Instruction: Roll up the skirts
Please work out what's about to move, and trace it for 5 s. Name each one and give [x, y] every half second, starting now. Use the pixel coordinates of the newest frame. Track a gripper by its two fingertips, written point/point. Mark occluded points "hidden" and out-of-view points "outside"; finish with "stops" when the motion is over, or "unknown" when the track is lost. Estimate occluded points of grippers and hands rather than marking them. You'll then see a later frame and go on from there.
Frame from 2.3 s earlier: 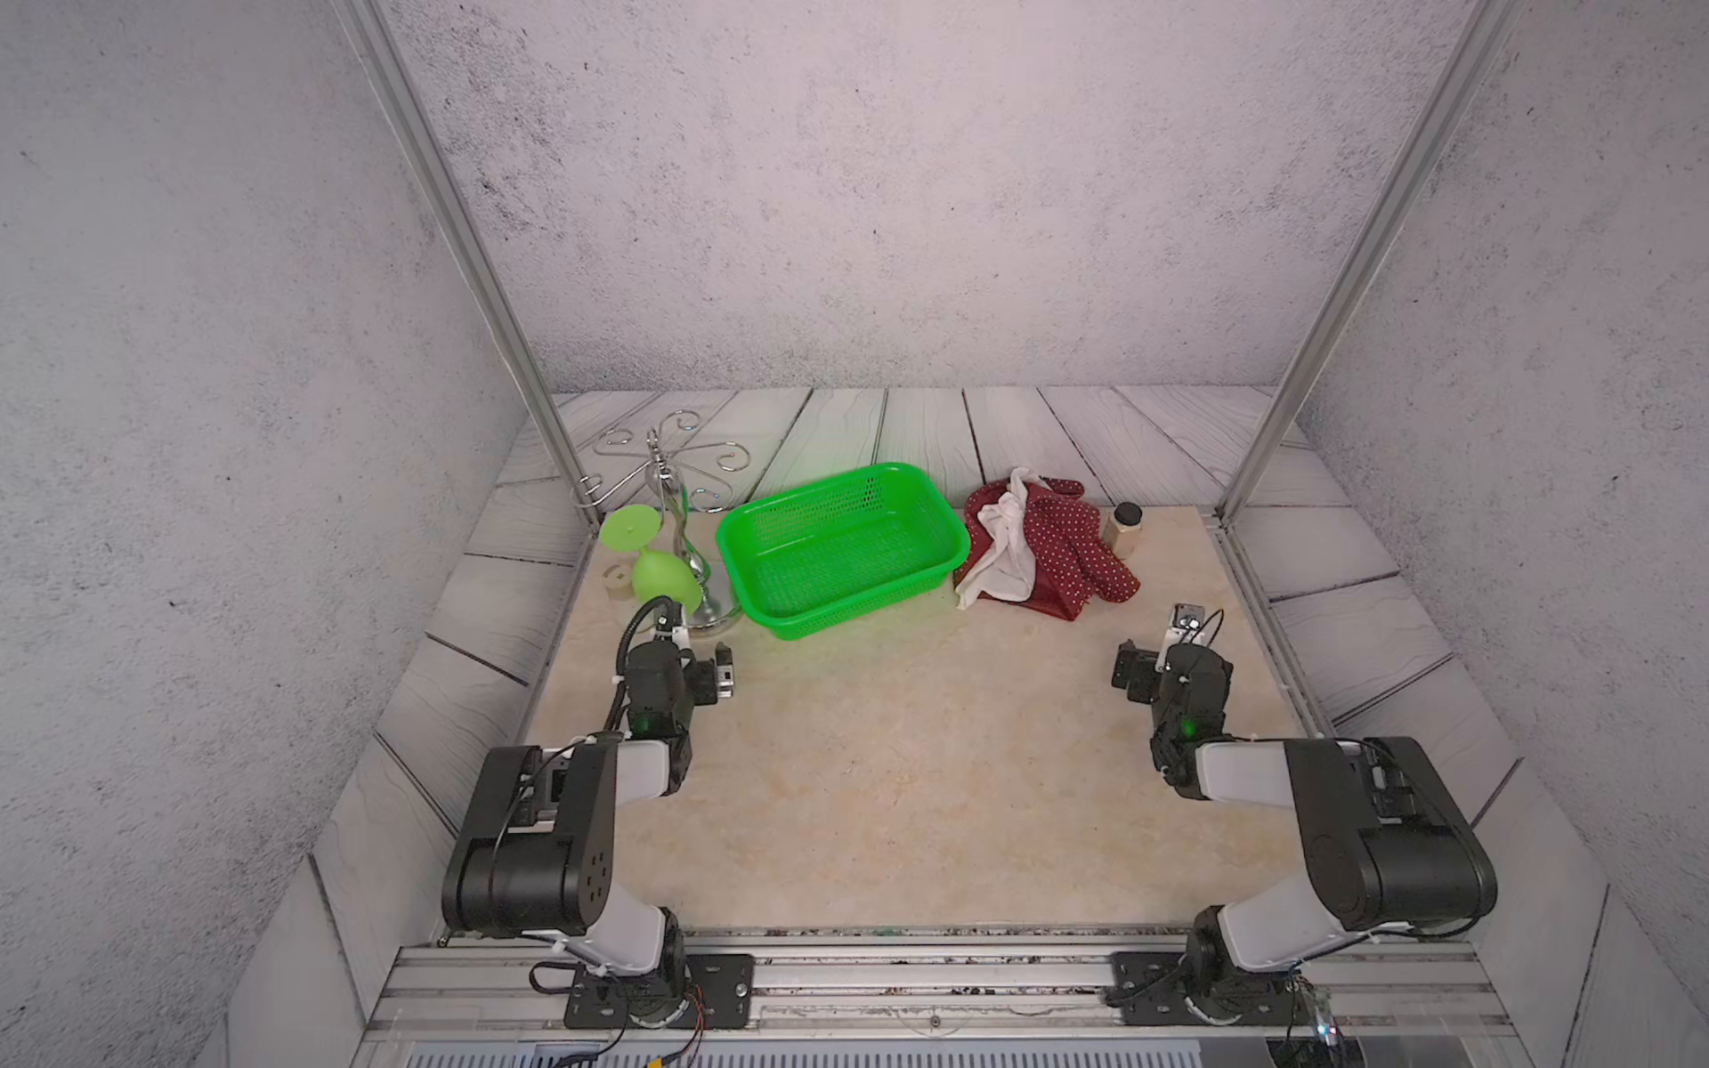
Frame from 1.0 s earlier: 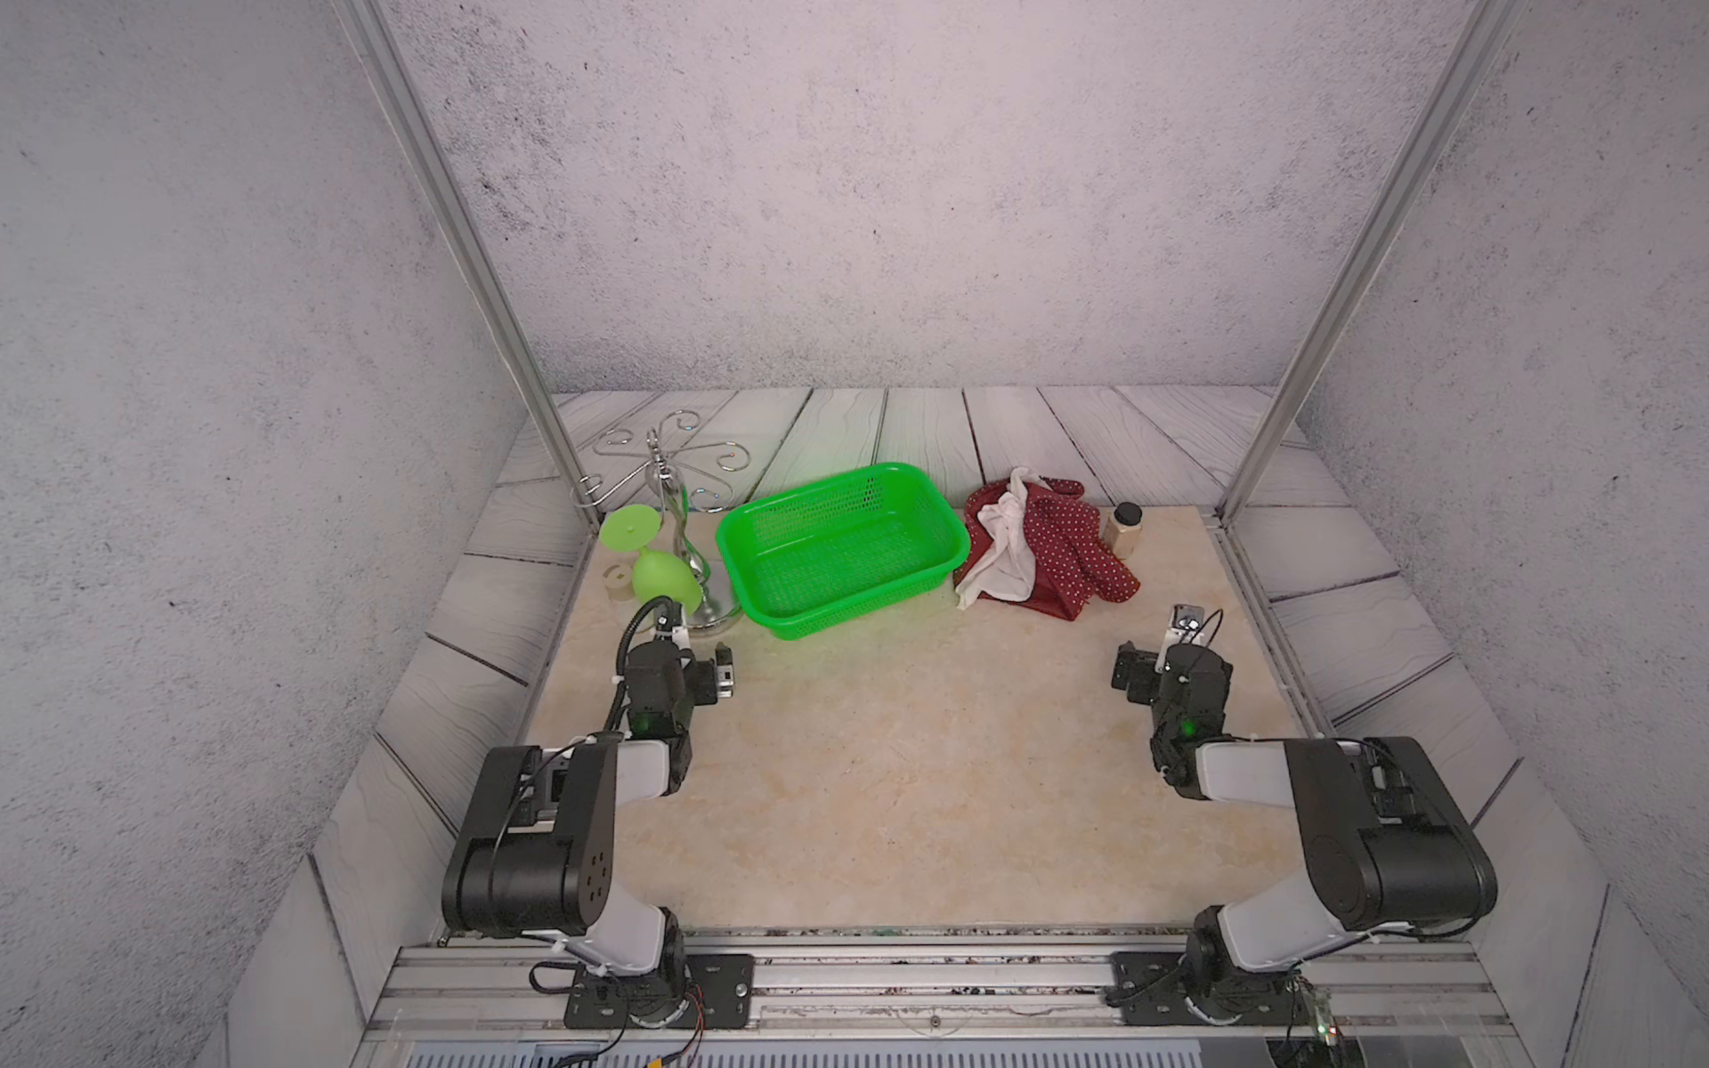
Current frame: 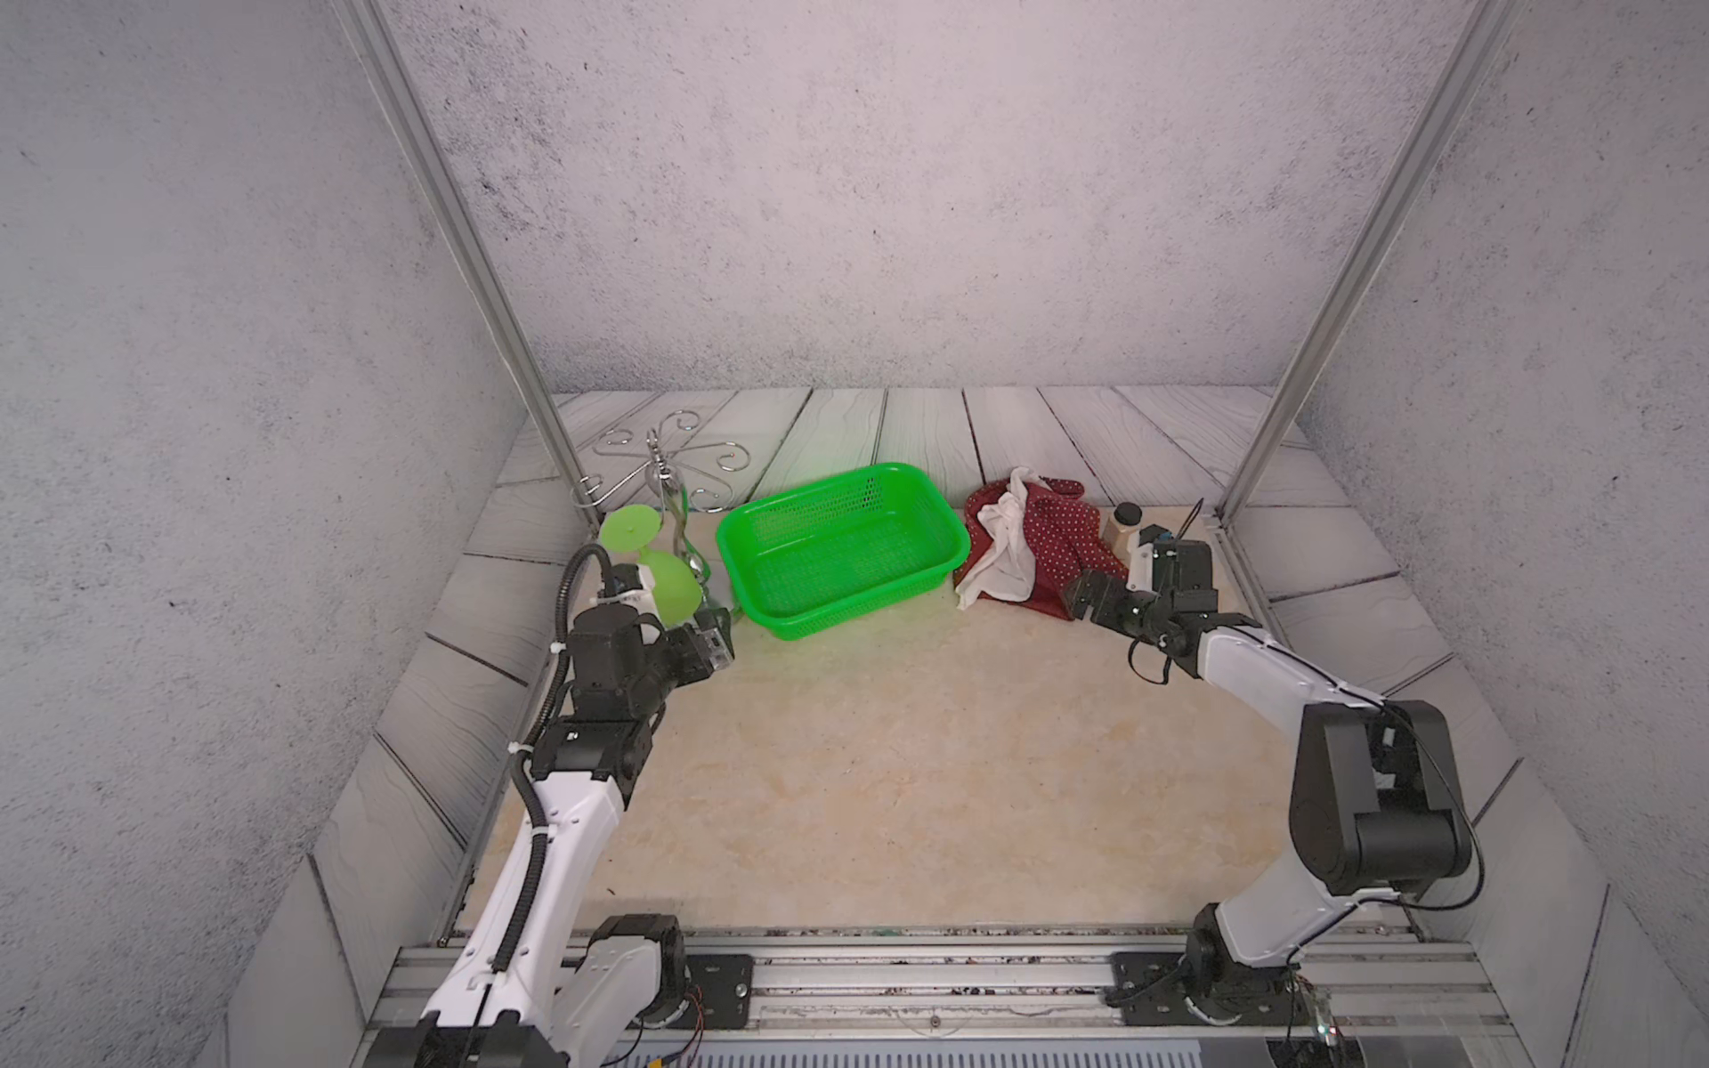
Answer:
red polka-dot skirt: [1041, 545] [1039, 545] [1034, 551] [1068, 678] [1077, 709] [1086, 728] [1089, 732] [1089, 730] [1040, 715] [968, 705] [997, 727]
robot's left gripper: [665, 633]/[725, 613] [708, 655]/[756, 630] [720, 656]/[766, 631] [804, 665]/[850, 656] [889, 678]/[936, 679] [923, 697]/[967, 702] [953, 695]/[994, 705] [994, 730]/[1006, 733] [935, 625]/[936, 625] [843, 663]/[845, 664] [894, 714]/[895, 714]
robot's right gripper: [1068, 588]/[1119, 608] [1055, 588]/[1093, 606] [1066, 602]/[1070, 604] [1106, 692]/[1110, 694] [1117, 766]/[1145, 787] [1116, 722]/[1158, 750] [1090, 693]/[1130, 717] [1092, 667]/[1096, 669] [1142, 601]/[1142, 601] [1060, 742]/[1061, 742] [1135, 738]/[1135, 738]

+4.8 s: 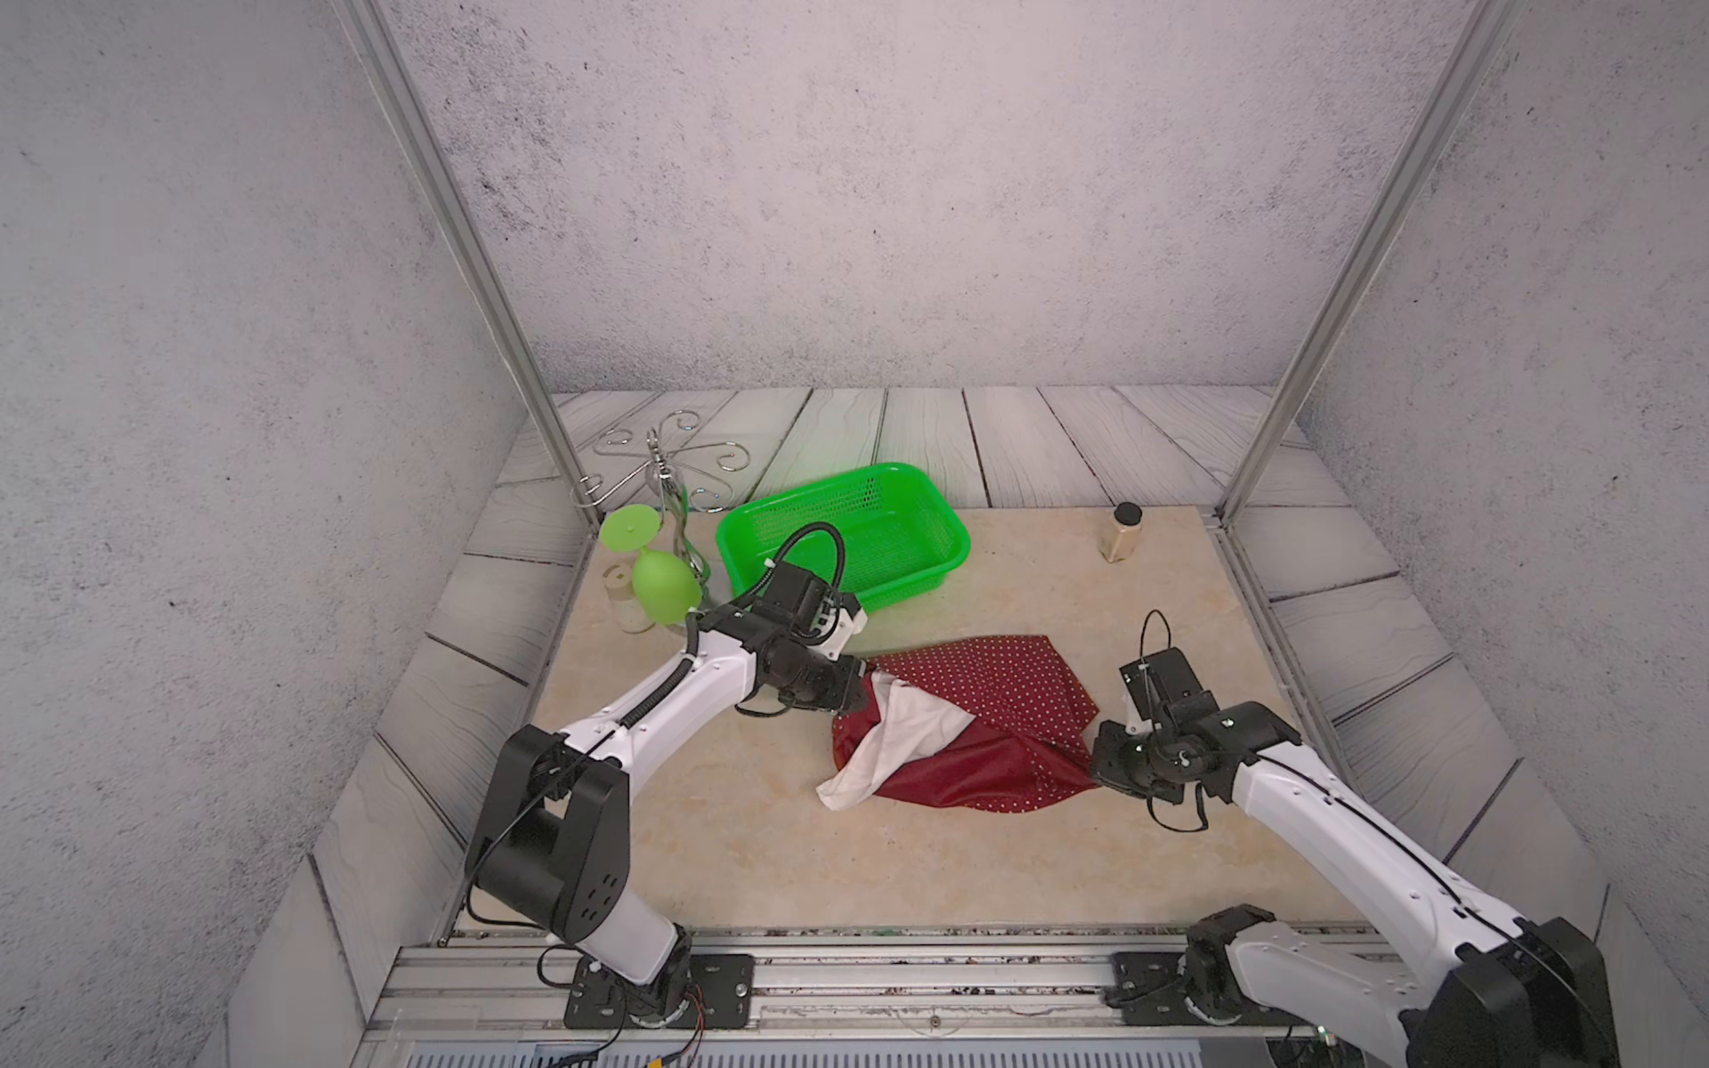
red polka-dot skirt: [969, 724] [1032, 738] [1036, 756] [1035, 748] [1026, 709] [999, 651] [999, 678] [999, 678] [999, 678] [993, 678] [937, 729]
robot's left gripper: [863, 704]/[864, 704] [1001, 748]/[1010, 750] [884, 653]/[923, 652] [974, 704]/[996, 708] [975, 582]/[976, 582] [817, 678]/[851, 672] [877, 683]/[913, 683] [982, 640]/[1024, 645] [984, 638]/[1007, 647] [932, 572]/[934, 573] [857, 640]/[859, 641]
robot's right gripper: [1102, 770]/[1102, 770] [1174, 704]/[1215, 725] [1101, 665]/[1143, 691] [1078, 673]/[1112, 692] [1124, 548]/[1125, 549] [952, 730]/[964, 727] [1067, 622]/[1096, 640] [1111, 642]/[1133, 671] [1129, 644]/[1151, 675] [1116, 608]/[1143, 631] [1006, 686]/[1036, 667]

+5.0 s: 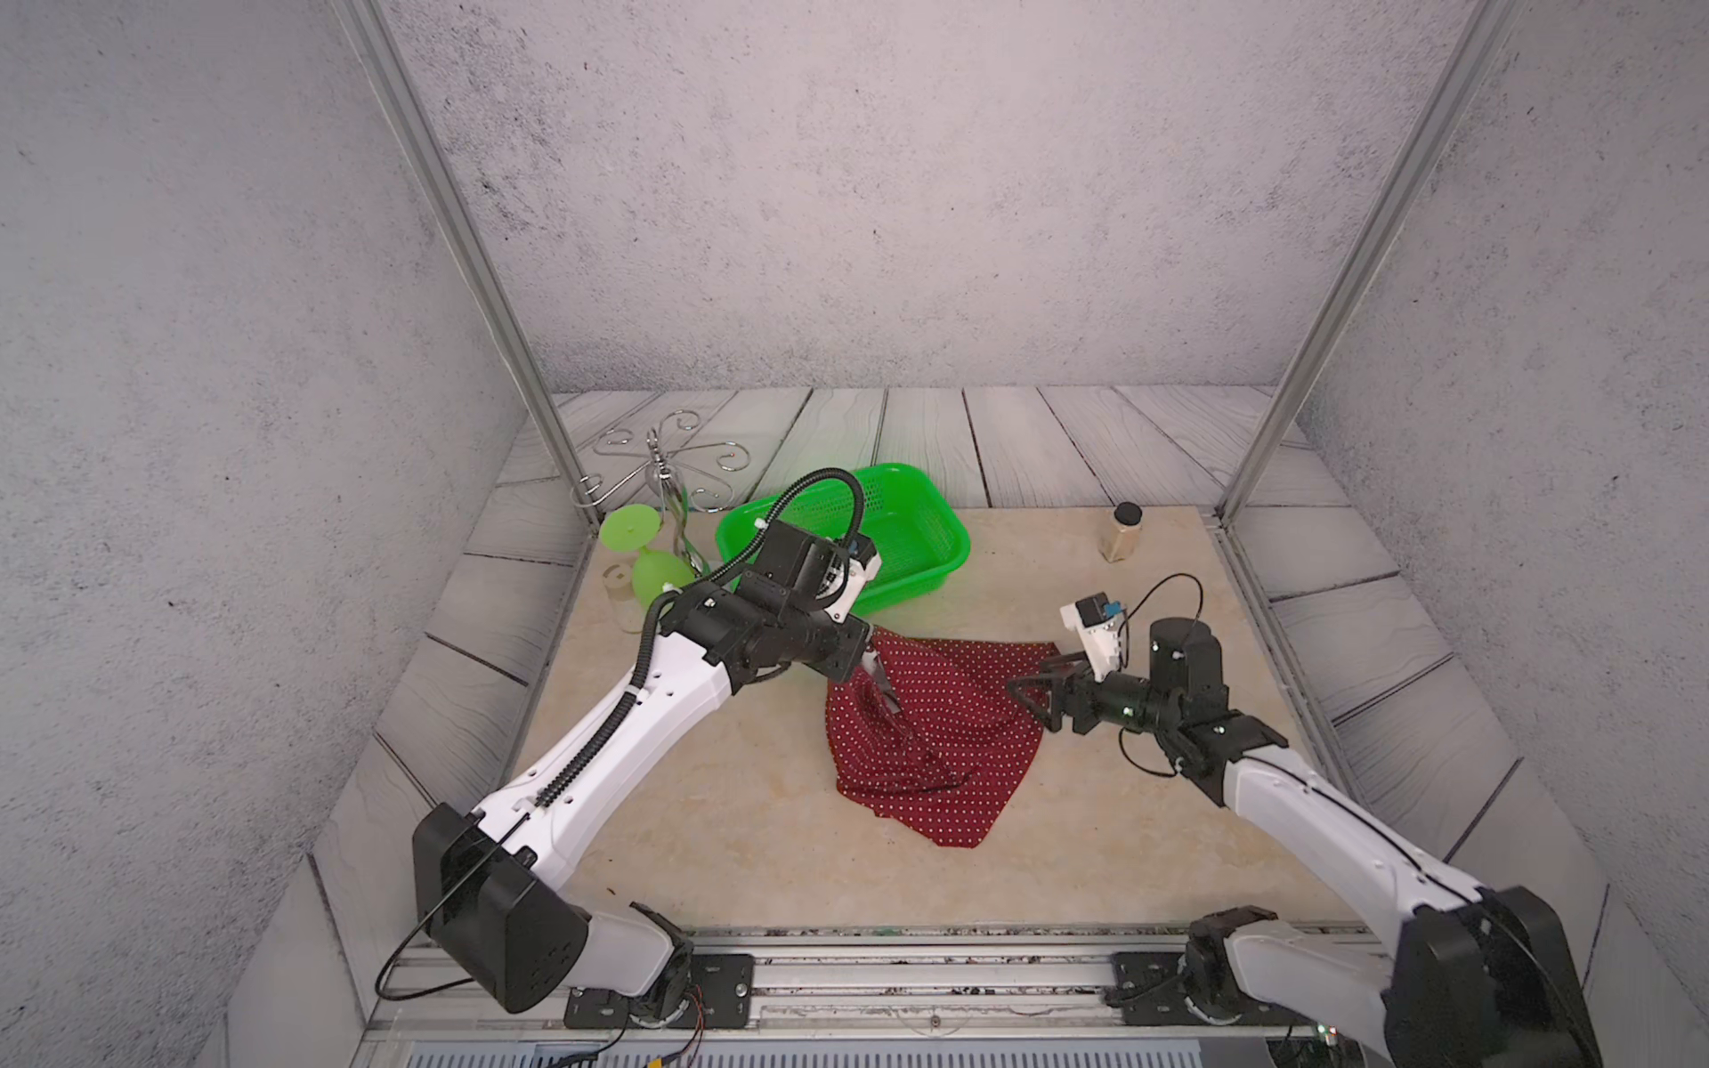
red polka-dot skirt: [937, 729] [937, 729] [937, 729] [945, 714] [1014, 642] [1082, 648] [1020, 727] [951, 763] [937, 761] stops
robot's left gripper: [857, 640]/[859, 641] [864, 633]/[865, 633] [861, 625]/[863, 625] [856, 626]/[858, 626] [899, 528]/[900, 529] [991, 588]/[992, 590] [924, 676]/[925, 676] [781, 761]/[782, 759] [727, 698]/[766, 675] [838, 653]/[873, 654] [845, 634]/[874, 638]
robot's right gripper: [1006, 686]/[1036, 667] [952, 755]/[1000, 732] [919, 770]/[967, 743] [958, 729]/[959, 729] [1160, 498]/[1161, 498] [1262, 471]/[1264, 470] [1094, 493]/[1095, 492] [896, 599]/[921, 589] [1036, 626]/[1079, 640] [1055, 638]/[1086, 656] [1047, 653]/[1079, 670]

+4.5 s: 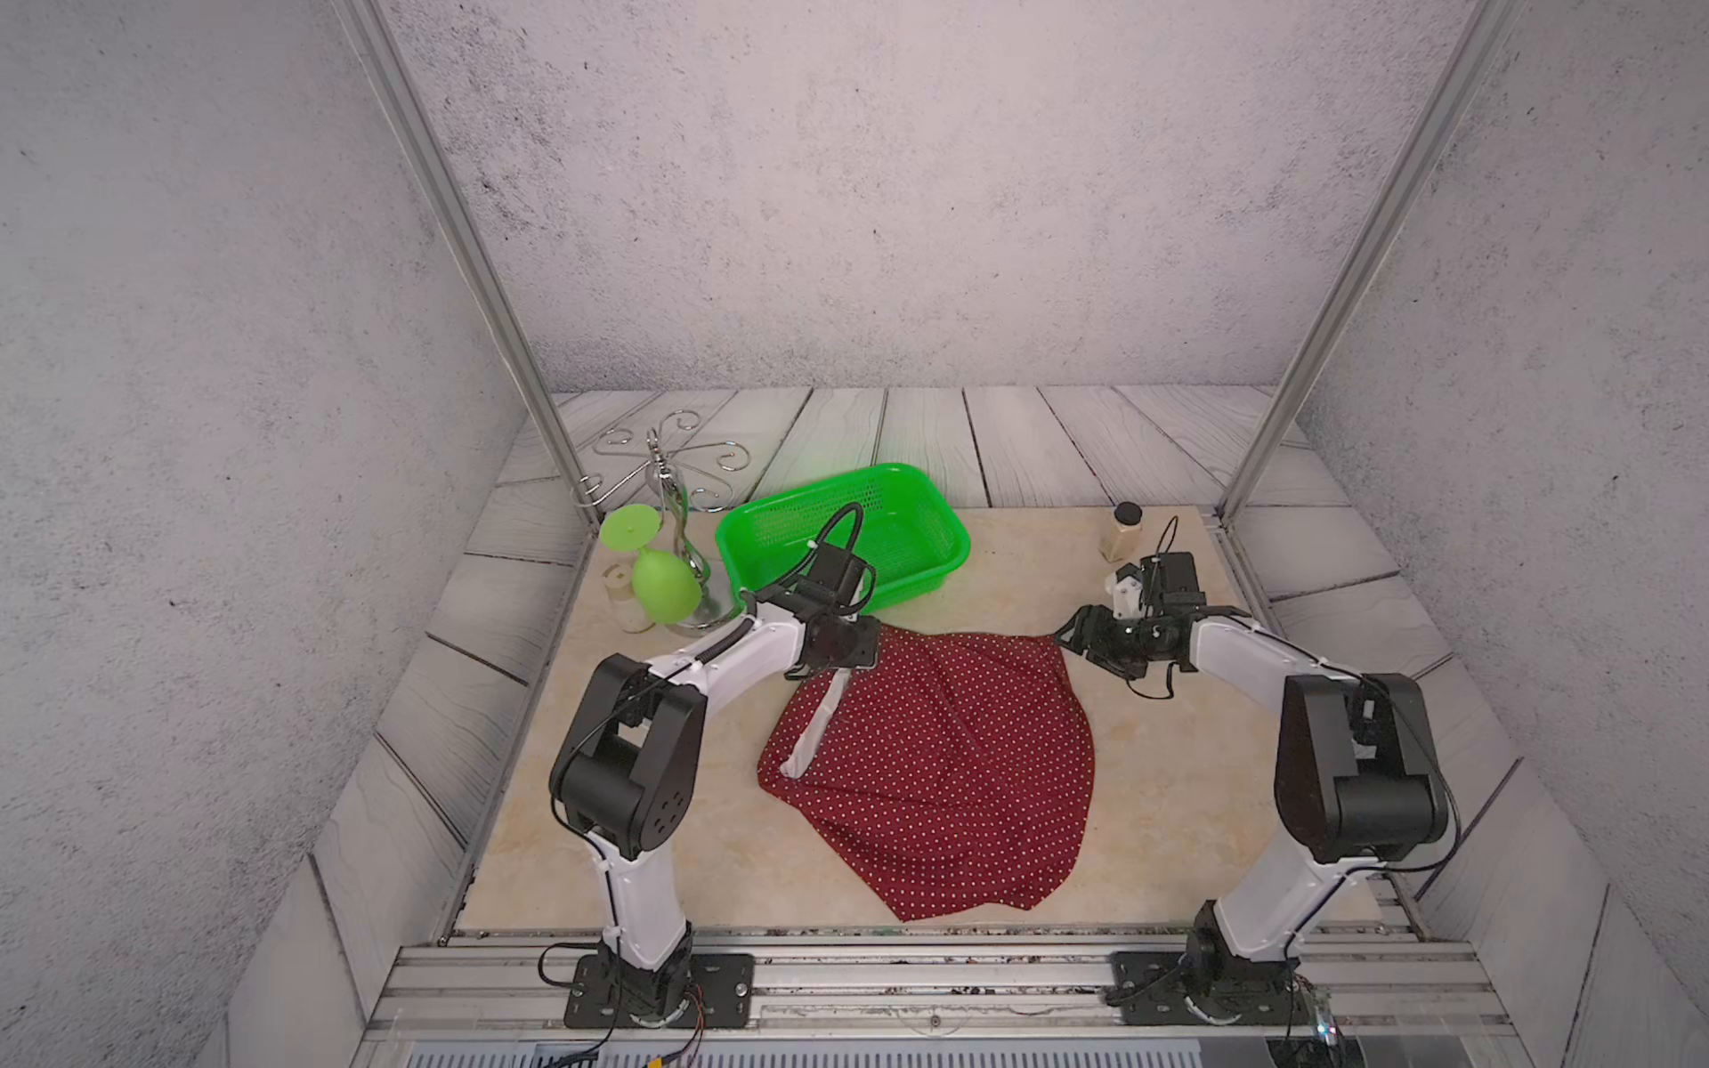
red polka-dot skirt: [937, 761] [937, 761] [930, 752] [911, 704] [895, 619] [930, 591] [966, 619] [944, 615] [962, 617] [982, 628] [998, 632]
robot's left gripper: [841, 650]/[875, 651] [847, 634]/[874, 637] [868, 604]/[870, 604] [846, 569]/[848, 570] [851, 478]/[853, 479] [931, 404]/[933, 407] [959, 458]/[960, 460] [980, 457]/[982, 458] [972, 462]/[973, 464] [894, 519]/[895, 520] [841, 493]/[843, 495]
robot's right gripper: [1055, 638]/[1085, 655] [1046, 653]/[1078, 669] [1032, 660]/[1050, 662] [1088, 642]/[1090, 642] [1114, 556]/[1114, 556] [1152, 550]/[1153, 550] [1106, 623]/[1120, 638] [1075, 616]/[1111, 632] [997, 637]/[1012, 625] [1124, 617]/[1125, 617] [1260, 566]/[1262, 566]

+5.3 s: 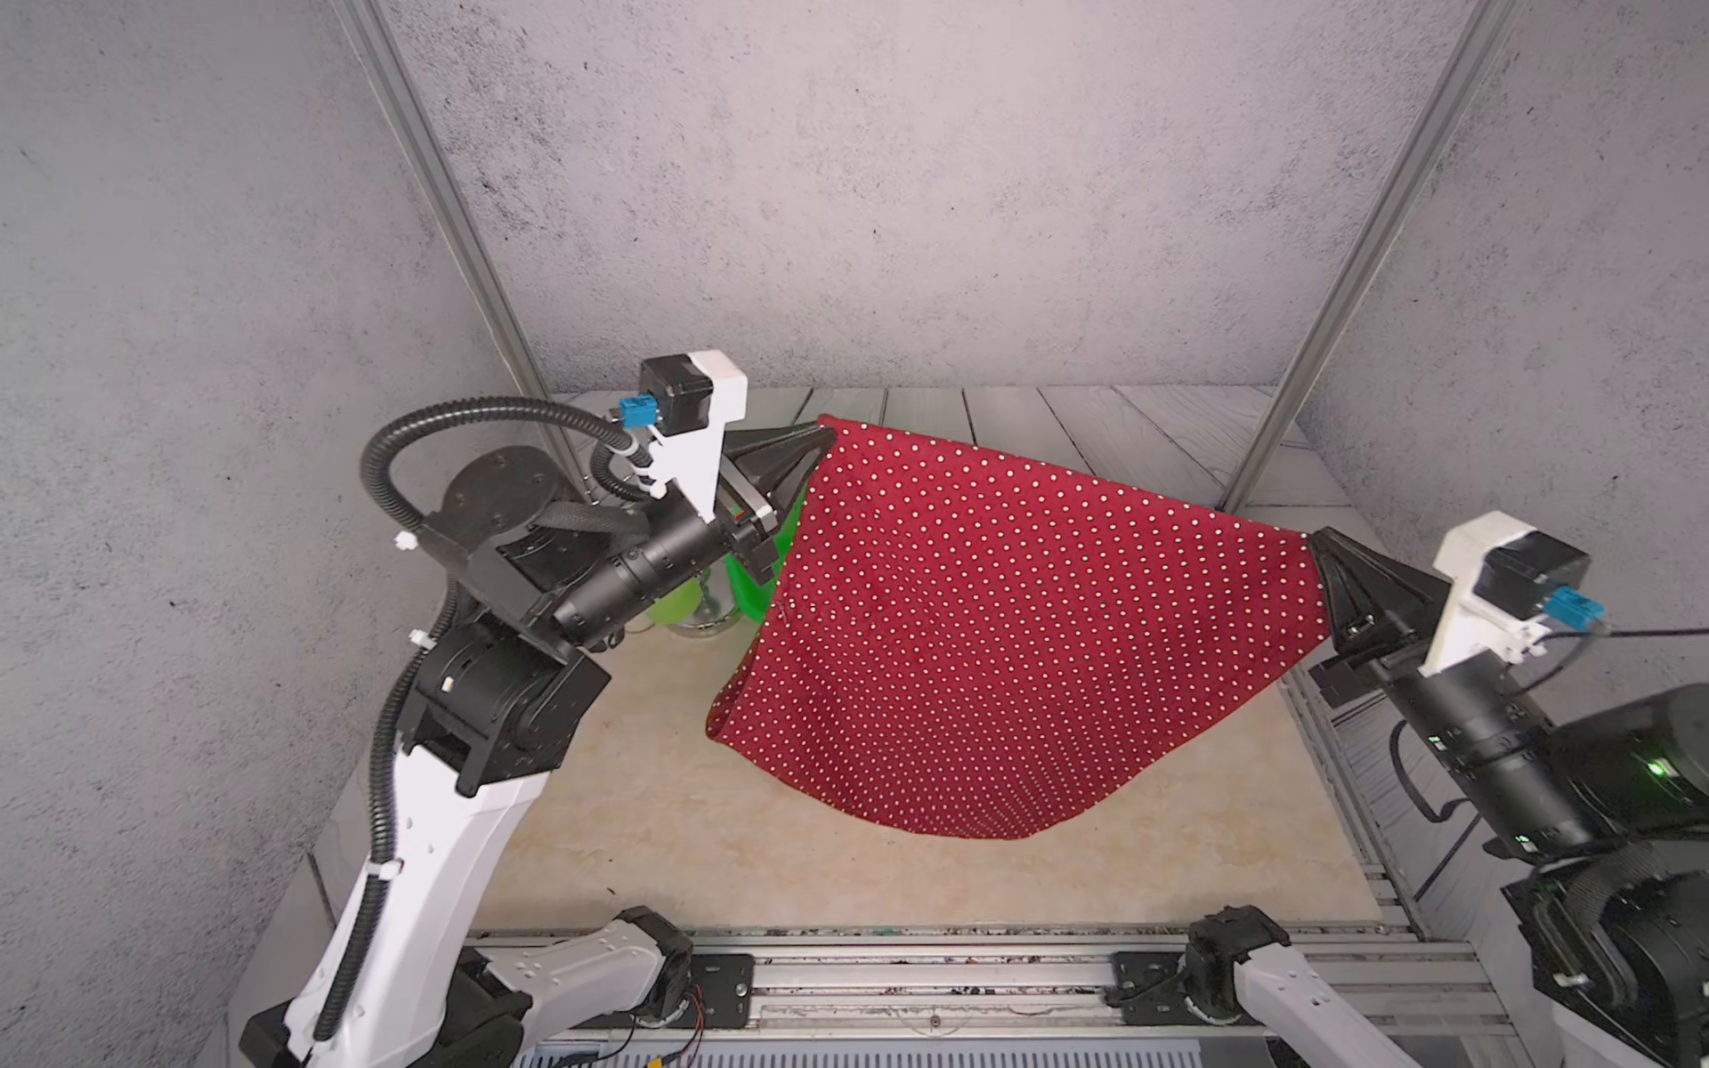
red polka-dot skirt: [1001, 625] [1007, 761] [1007, 761] [1007, 761] [1007, 761] [1007, 761] [978, 774] [929, 793] stops
robot's left gripper: [834, 429]/[836, 430] [919, 526]/[947, 535] [823, 560]/[871, 567] [795, 733]/[839, 721] [803, 744]/[833, 722] [821, 780]/[847, 753] [818, 749]/[820, 747] [719, 811]/[761, 785] [811, 666]/[846, 671] [815, 638]/[850, 648] [815, 631]/[852, 639]
robot's right gripper: [1305, 525]/[1306, 525] [1133, 598]/[1164, 595] [1110, 633]/[1127, 643] [1075, 694]/[1078, 697] [1044, 665]/[1074, 670] [1038, 761]/[1075, 761] [1097, 711]/[1135, 727] [1110, 690]/[1144, 715] [1081, 647]/[1111, 665] [1070, 647]/[1095, 663] [1076, 665]/[1084, 669]

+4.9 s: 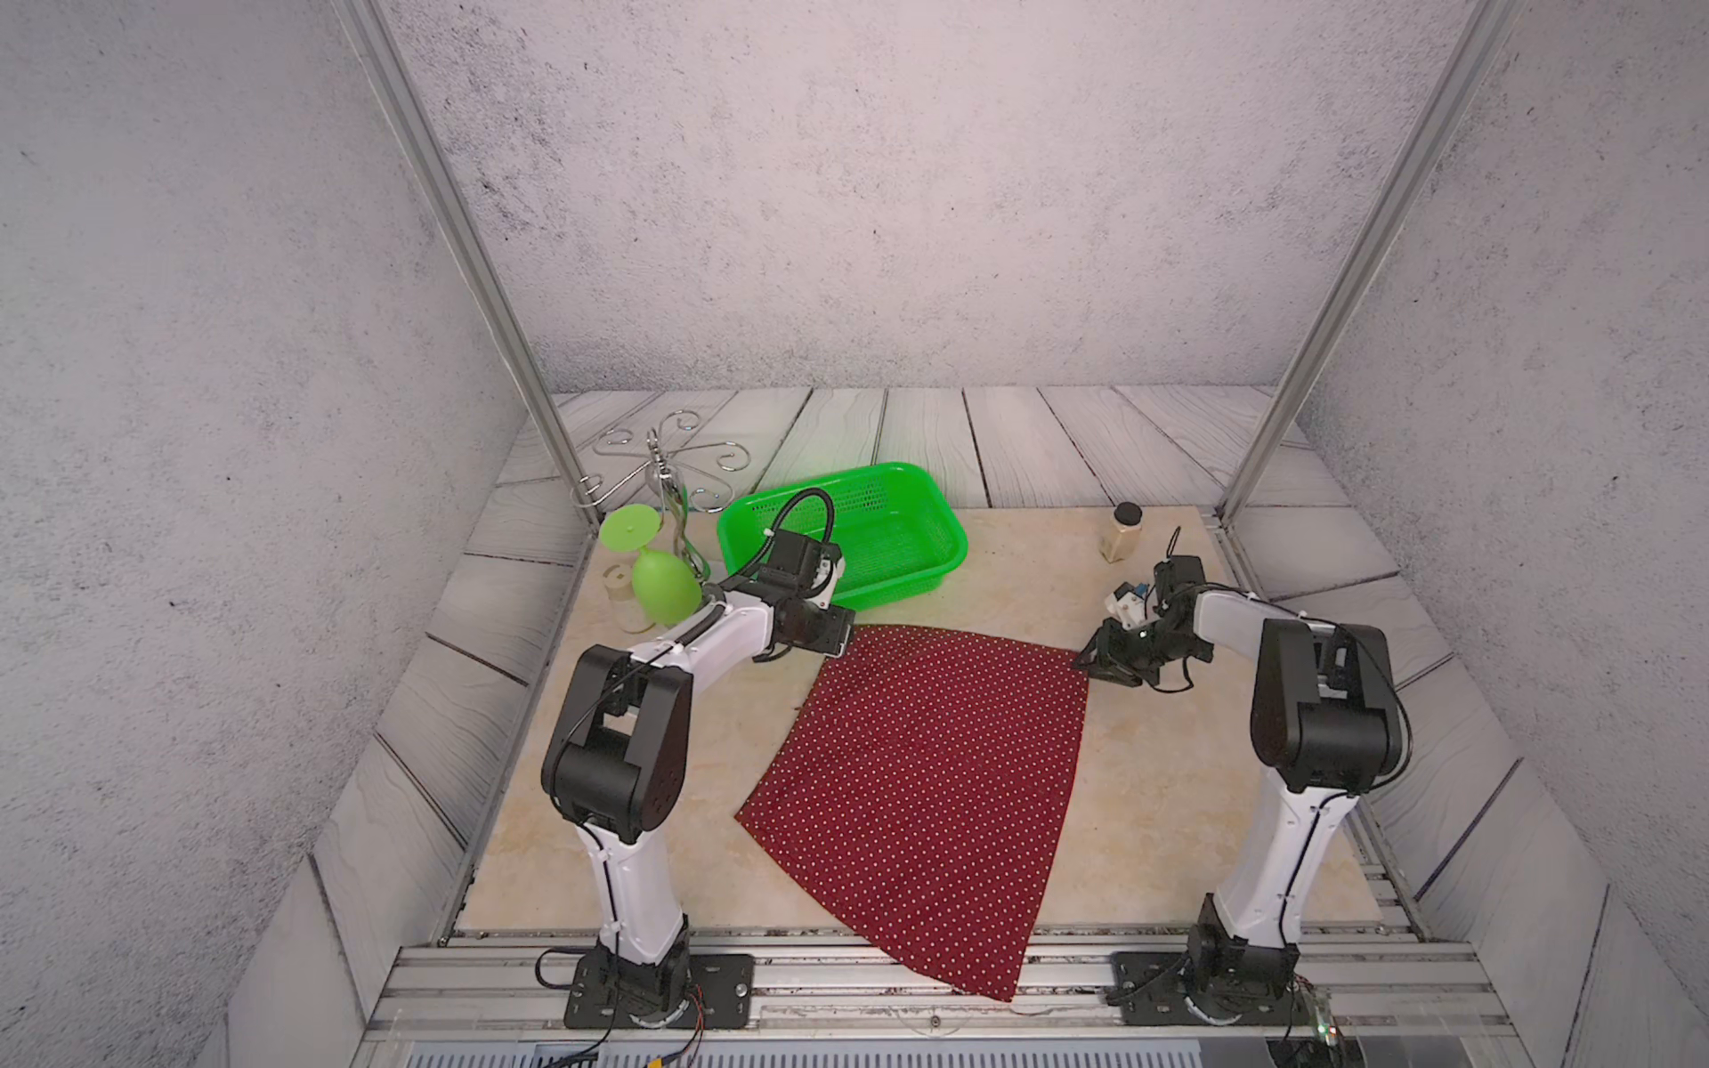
red polka-dot skirt: [929, 793] [958, 795] [997, 793] [1011, 790] [1012, 790] [1023, 677] [1028, 662] [1002, 686] [977, 709] [958, 725] [956, 726]
robot's left gripper: [815, 628]/[852, 637] [844, 621]/[880, 634] [927, 621]/[960, 639] [952, 617]/[982, 627] [978, 619]/[980, 619] [965, 509]/[967, 509] [947, 547]/[949, 548] [910, 557]/[912, 559] [864, 611]/[866, 614] [818, 639]/[832, 656] [763, 648]/[792, 640]
robot's right gripper: [1072, 665]/[1086, 673] [1128, 702]/[1129, 702] [1193, 723]/[1193, 723] [1201, 713]/[1202, 713] [1192, 708]/[1192, 708] [1218, 613]/[1218, 614] [1175, 627]/[1175, 628] [1100, 693]/[1101, 693] [1073, 760]/[1073, 760] [1041, 817]/[1069, 832] [1028, 735]/[1036, 740]

